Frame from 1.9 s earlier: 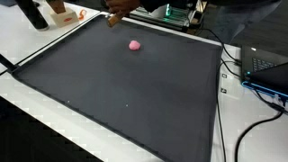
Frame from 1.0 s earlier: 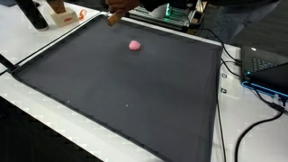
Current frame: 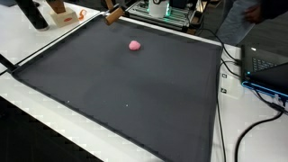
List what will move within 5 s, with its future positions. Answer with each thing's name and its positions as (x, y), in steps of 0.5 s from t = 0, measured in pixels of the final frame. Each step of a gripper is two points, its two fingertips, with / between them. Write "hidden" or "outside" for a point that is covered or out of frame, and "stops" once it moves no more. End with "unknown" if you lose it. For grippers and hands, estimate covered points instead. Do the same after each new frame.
wooden roller: (113, 13) (113, 13) (117, 18) (120, 23) (123, 29) (121, 33) (121, 34) (121, 32) (127, 27) (137, 28) (141, 31)
gripper: outside outside outside outside (112, 9)/(120, 10) (112, 13)/(120, 14) (111, 13)/(118, 14) (112, 10)/(120, 12) (121, 2)/(131, 5) (137, 2)/(147, 8) (144, 7)/(153, 15)

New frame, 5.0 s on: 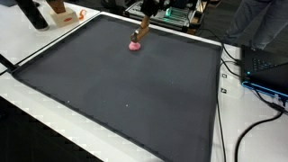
wooden roller: (141, 31) (145, 38) (146, 43) (144, 46) (144, 47) (145, 44) (144, 36) (138, 24) (130, 13) (132, 12) (133, 12)
gripper: (144, 7)/(153, 15) (149, 16)/(158, 23) (150, 23)/(159, 30) (147, 27)/(156, 33) (146, 27)/(155, 34) (146, 25)/(154, 32) (142, 15)/(152, 21) outside/(142, 2) outside outside outside

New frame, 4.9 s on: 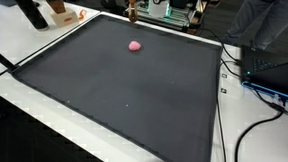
pink dough: (135, 45) (135, 45) (135, 45) (134, 46) (134, 46) (133, 46) (132, 46) (131, 46) (130, 47) (128, 47) (126, 48)
wooden roller: (133, 11) (136, 20) (139, 30) (140, 36) (141, 40) (140, 41) (139, 42) (136, 44) (135, 44) (132, 45) (129, 45)
gripper: outside outside (131, 9)/(141, 8) (132, 19)/(142, 18) (133, 23)/(142, 21) (132, 24)/(141, 22) (130, 24)/(139, 22) (128, 25)/(138, 24) (126, 26)/(136, 25) (124, 26)/(134, 25) (121, 25)/(131, 26)

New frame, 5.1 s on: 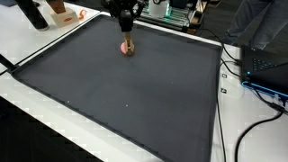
pink dough: (126, 48) (124, 48) (122, 46) (122, 46) (122, 46) (124, 46) (127, 47) (129, 49) (131, 50) stops
wooden roller: (129, 45) (124, 44) (120, 43) (120, 43) (121, 44) (125, 44) (131, 46) (133, 47) (134, 49) stops
gripper: (120, 25)/(131, 26) (116, 24)/(126, 25) (111, 23)/(121, 24) (108, 22)/(118, 24) (110, 23)/(120, 24) (117, 27)/(127, 25) (121, 29)/(131, 27) (124, 31)/(133, 28) (126, 32)/(135, 29) (135, 33)/(144, 29) (130, 32)/(139, 29)

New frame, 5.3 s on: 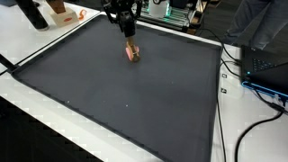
pink dough: (132, 52) (129, 52) (127, 49) (126, 48) stops
wooden roller: (133, 50) (129, 48) (125, 44) (123, 38) (122, 33) (121, 26) (120, 21) (121, 21) (119, 20) (112, 21) (107, 28)
gripper: (123, 32)/(133, 30) (118, 30)/(129, 28) (115, 25)/(125, 23) (114, 21)/(124, 20) (113, 14)/(123, 14) (113, 7)/(123, 7) outside outside outside outside (93, 5)/(104, 4)

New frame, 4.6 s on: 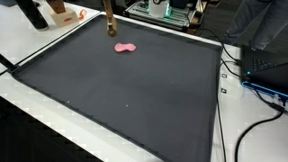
wooden roller: (111, 22) (106, 29) (105, 32) (104, 35) (103, 37) (104, 38) (105, 37) (106, 35) (113, 27) (126, 23) (134, 25)
gripper: outside (92, 7)/(103, 6) (88, 15)/(98, 13) (87, 17)/(97, 15) (88, 21)/(97, 18) (89, 23)/(97, 19) (90, 23)/(98, 20) (89, 20)/(98, 16) (96, 7)/(106, 2) (113, 3)/(124, 1) (124, 2)/(135, 1)

